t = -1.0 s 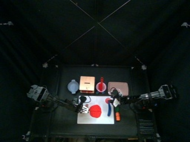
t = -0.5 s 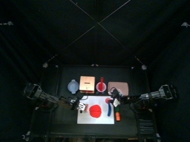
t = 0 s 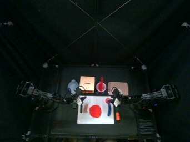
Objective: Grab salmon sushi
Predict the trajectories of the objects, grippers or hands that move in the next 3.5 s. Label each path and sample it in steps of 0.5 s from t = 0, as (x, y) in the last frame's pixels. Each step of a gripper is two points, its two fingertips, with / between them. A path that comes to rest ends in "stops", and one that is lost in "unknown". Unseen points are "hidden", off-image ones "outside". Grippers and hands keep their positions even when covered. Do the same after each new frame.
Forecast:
robot's left gripper: (83, 93)/(87, 98) (85, 97)/(86, 104) (84, 95)/(85, 102) (80, 91)/(82, 97) (79, 89)/(81, 95) stops
robot's right gripper: (108, 101)/(111, 97) (108, 101)/(111, 96) (107, 100)/(110, 96) (102, 102)/(107, 99) (93, 104)/(98, 103) (86, 106)/(92, 104) (83, 106)/(90, 105) (82, 106)/(89, 105)

